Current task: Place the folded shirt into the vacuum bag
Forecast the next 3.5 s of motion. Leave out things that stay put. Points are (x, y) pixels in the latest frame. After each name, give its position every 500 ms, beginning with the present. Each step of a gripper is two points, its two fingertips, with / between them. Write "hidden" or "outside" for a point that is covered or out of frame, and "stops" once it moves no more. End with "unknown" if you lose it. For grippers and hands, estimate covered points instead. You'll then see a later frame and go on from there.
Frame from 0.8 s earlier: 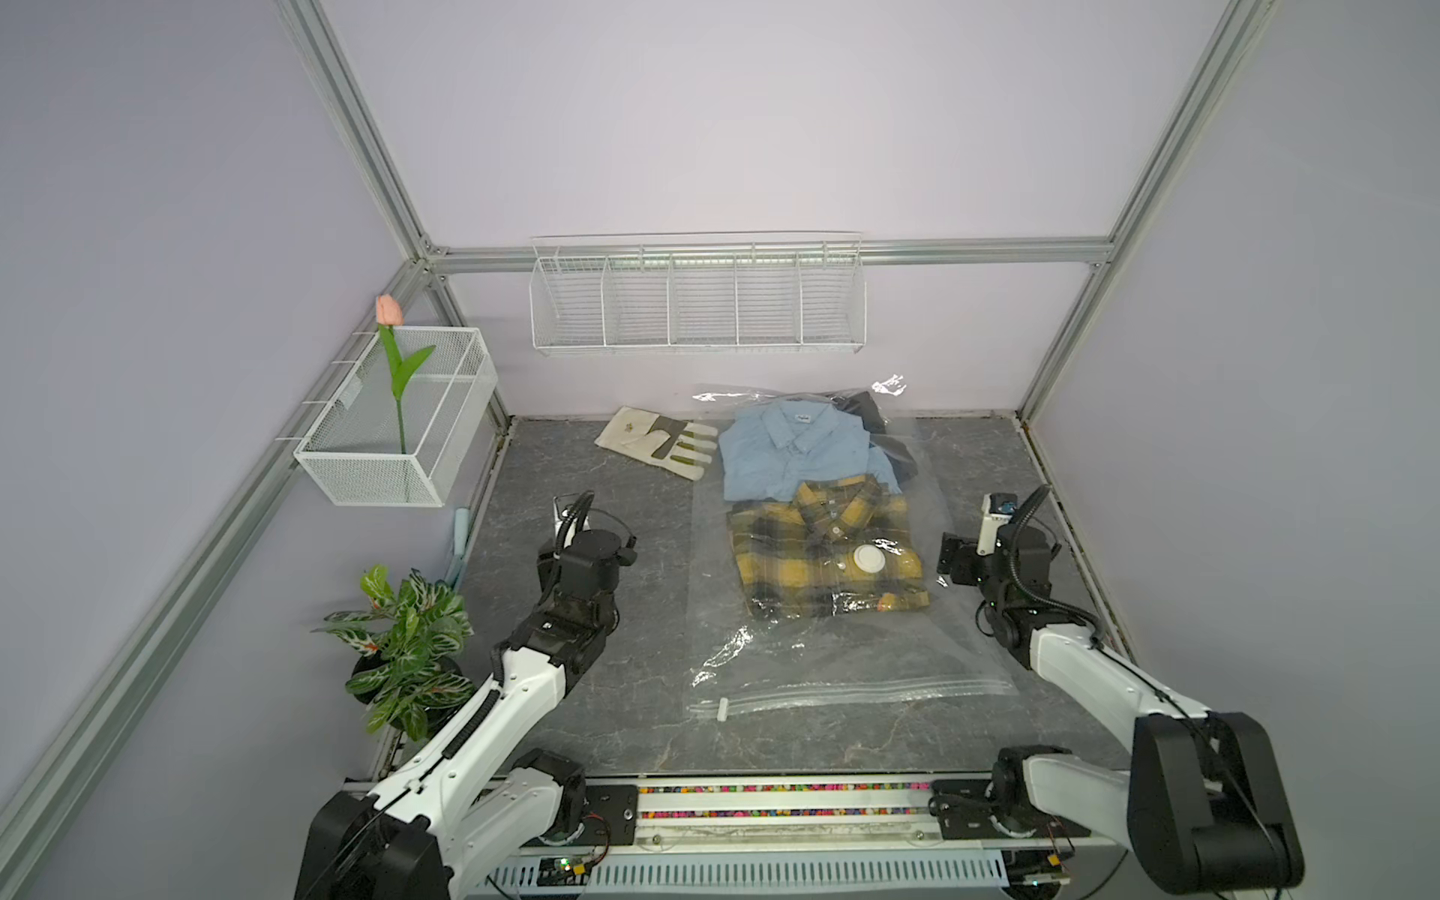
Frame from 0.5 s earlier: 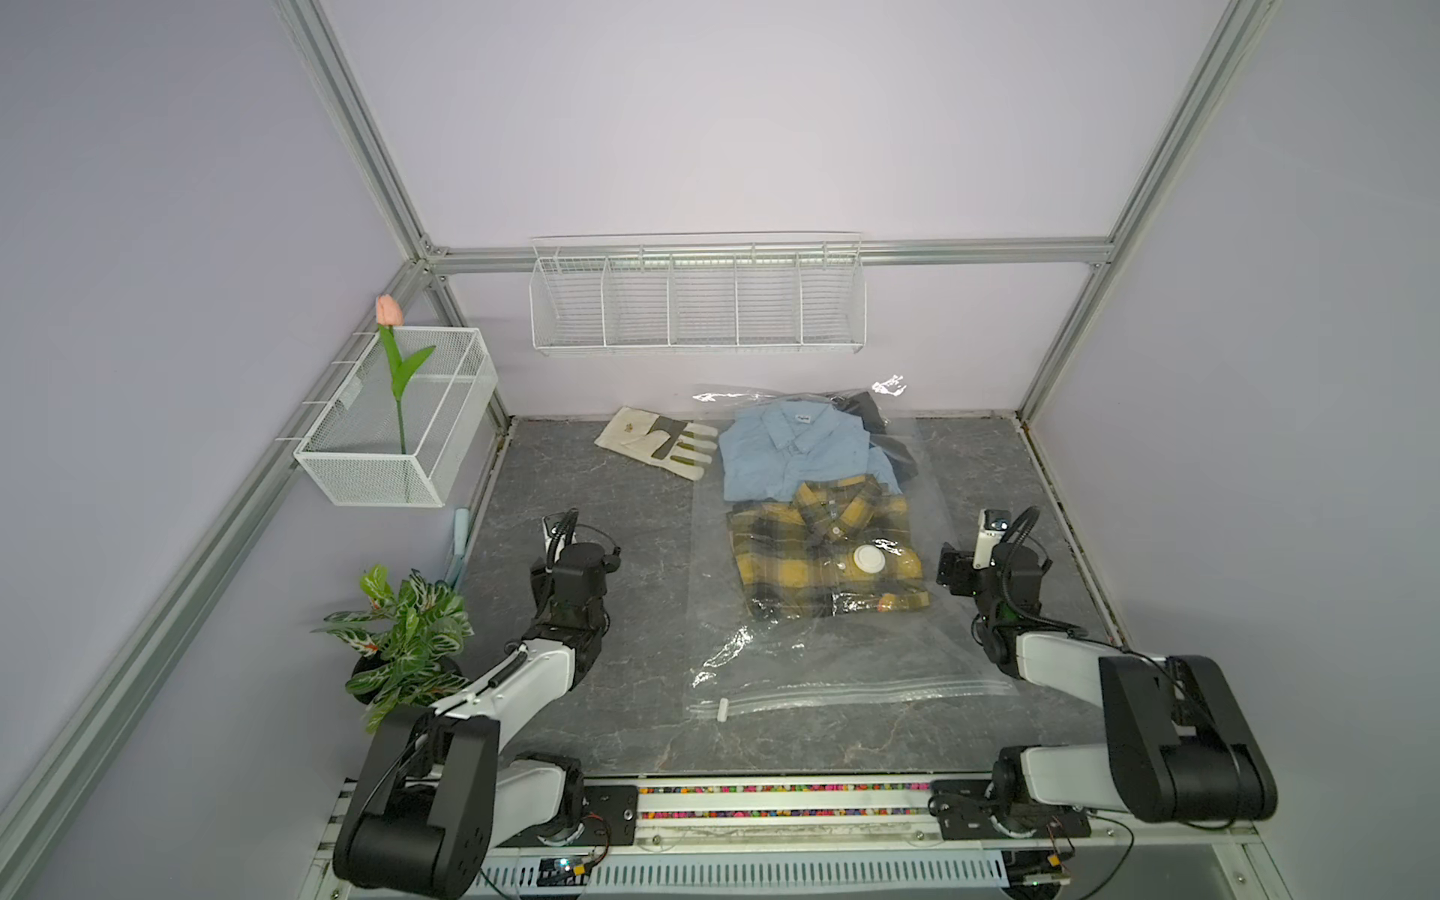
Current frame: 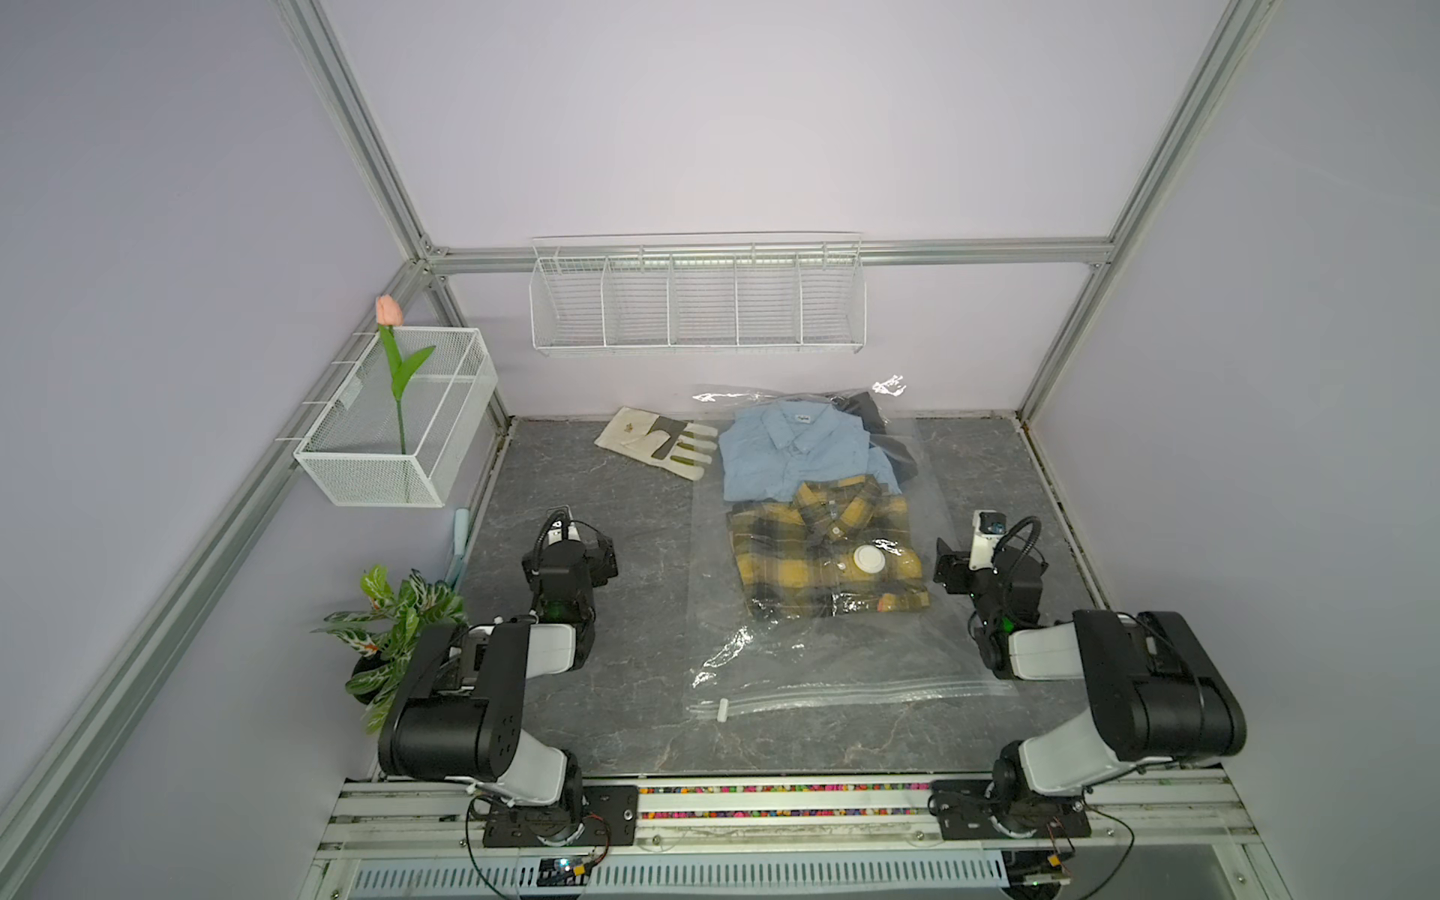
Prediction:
robot's right gripper: (939, 540)/(987, 541) (951, 535)/(1000, 540) (953, 537)/(1002, 543) (983, 512)/(1040, 518) (954, 544)/(1004, 547) (941, 539)/(988, 540) (952, 544)/(1000, 549) (955, 547)/(1005, 552)

